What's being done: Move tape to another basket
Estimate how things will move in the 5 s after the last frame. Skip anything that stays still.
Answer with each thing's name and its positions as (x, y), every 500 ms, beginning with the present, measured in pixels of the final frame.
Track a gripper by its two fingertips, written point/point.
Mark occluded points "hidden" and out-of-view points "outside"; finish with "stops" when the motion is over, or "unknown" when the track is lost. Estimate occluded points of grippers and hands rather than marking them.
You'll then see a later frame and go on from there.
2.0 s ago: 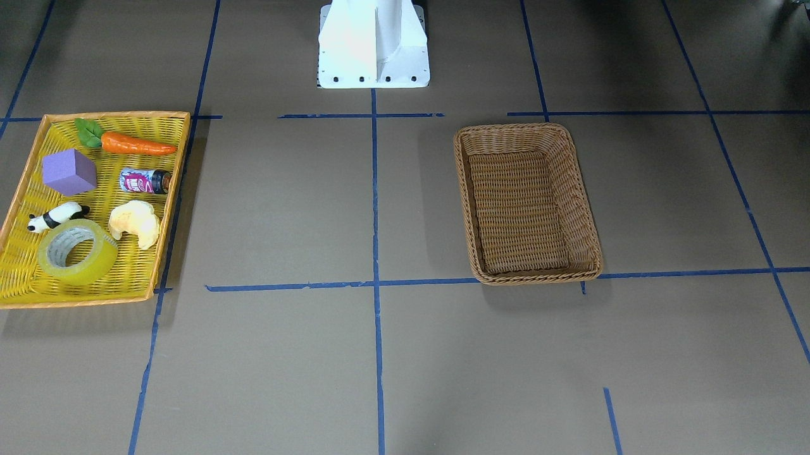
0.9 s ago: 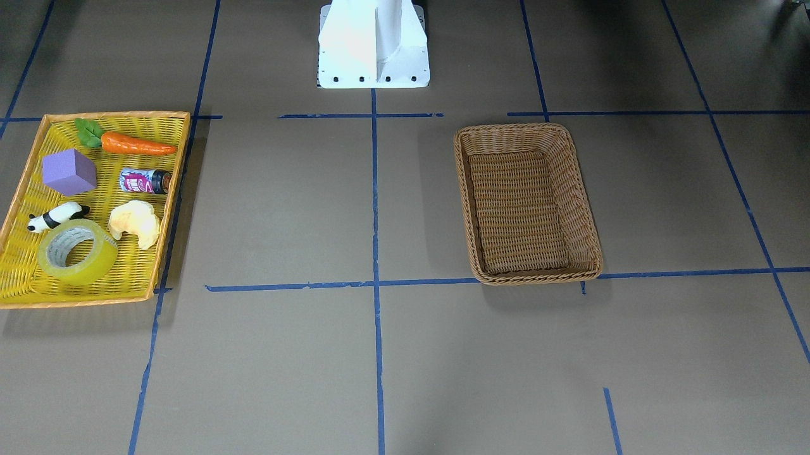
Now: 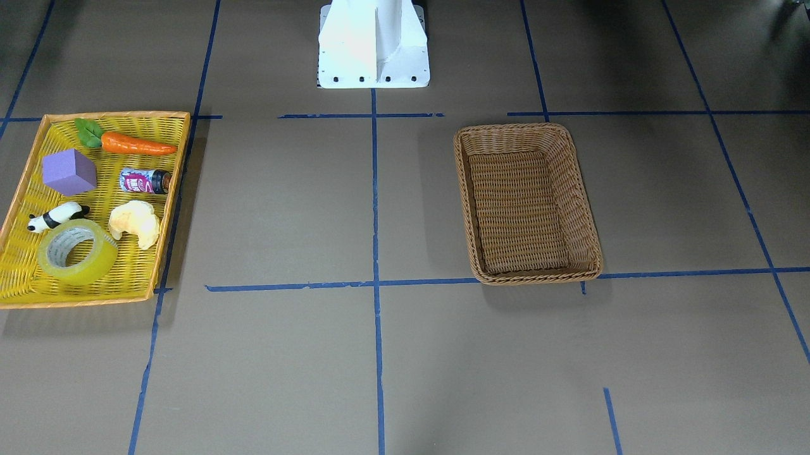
robot's right gripper: outside outside outside outside outside outside (21, 241)/outside (52, 243)/outside (71, 252)/(21, 266) (77, 257)/(28, 269) (77, 257)/(32, 269)

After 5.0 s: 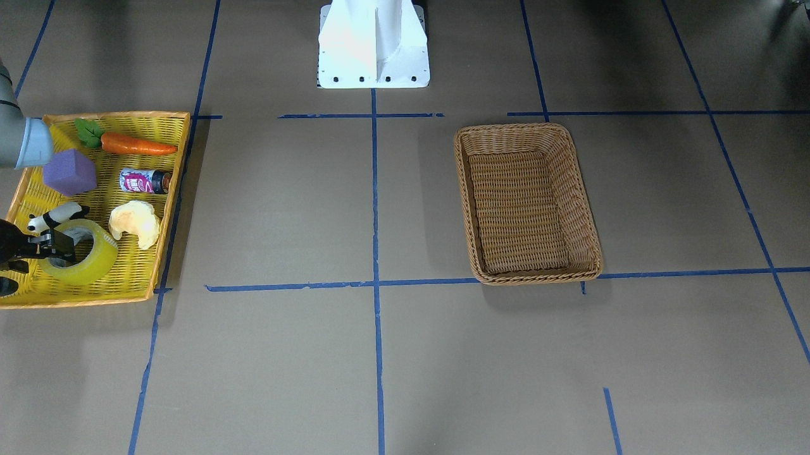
yellow tape roll: (77, 252) (75, 253) (72, 250) (69, 238) (121, 219) (209, 194) (291, 160) (325, 116) (350, 77) (361, 49) (379, 29)
robot's left gripper: outside outside outside outside outside (789, 200)/(752, 196) (689, 199)/(658, 195) (628, 187)/(601, 174) (570, 147)/(554, 124) (495, 85)/(496, 54) (442, 46)/(450, 16)
robot's right gripper: (77, 257)/(31, 269) (67, 262)/(52, 266) (51, 262)/(39, 266) (45, 245)/(34, 250) (112, 237)/(101, 241) (193, 203)/(182, 206) (281, 169)/(271, 173) (337, 130)/(330, 136) (345, 95)/(340, 104) (359, 68)/(355, 77) (379, 41)/(375, 51)

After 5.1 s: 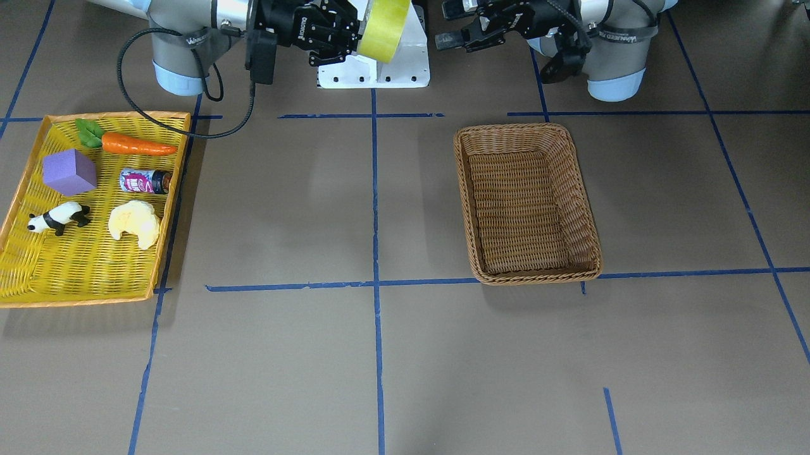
yellow tape roll: (383, 24) (392, 20) (393, 20) (393, 21) (393, 22) (420, 35) (447, 48) (473, 61) (497, 99) (518, 140) (531, 177)
robot's left gripper: (437, 43)/(444, 13) (419, 33)/(424, 5) (401, 22)/outside (394, 17)/outside (387, 11)/(387, 1) (387, 7)/(387, 0) (415, 2)/outside (463, 52)/(462, 46) (485, 101)/(480, 96) (500, 133)/(493, 129) (512, 172)/(503, 169)
robot's right gripper: (383, 37)/(379, 47) (390, 32)/(386, 42) (393, 33)/(389, 43) (393, 32)/(390, 42) (395, 29)/(389, 45) (392, 10)/(378, 52) (388, 15)/(373, 57) (366, 56)/(344, 94) (344, 132)/(306, 156) (266, 198)/(216, 213) (158, 227)/(95, 244)

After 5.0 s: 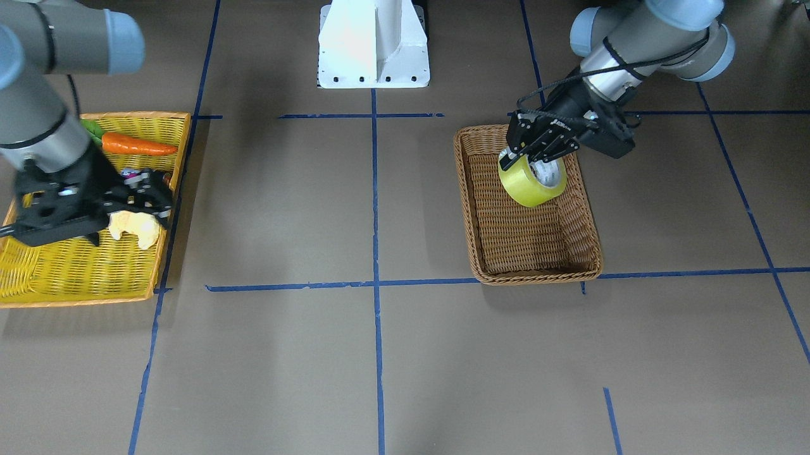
yellow tape roll: (532, 177) (527, 185) (522, 194) stops
robot's left gripper: (511, 170)/(503, 166) (516, 192)/(506, 190) (507, 192)/(497, 190) (531, 190)/(494, 184) (607, 189)/(561, 180) (719, 192)/(670, 182) outside/(774, 188) outside outside outside outside
robot's right gripper: (166, 226)/(104, 242) (52, 229)/outside outside outside outside outside outside stops

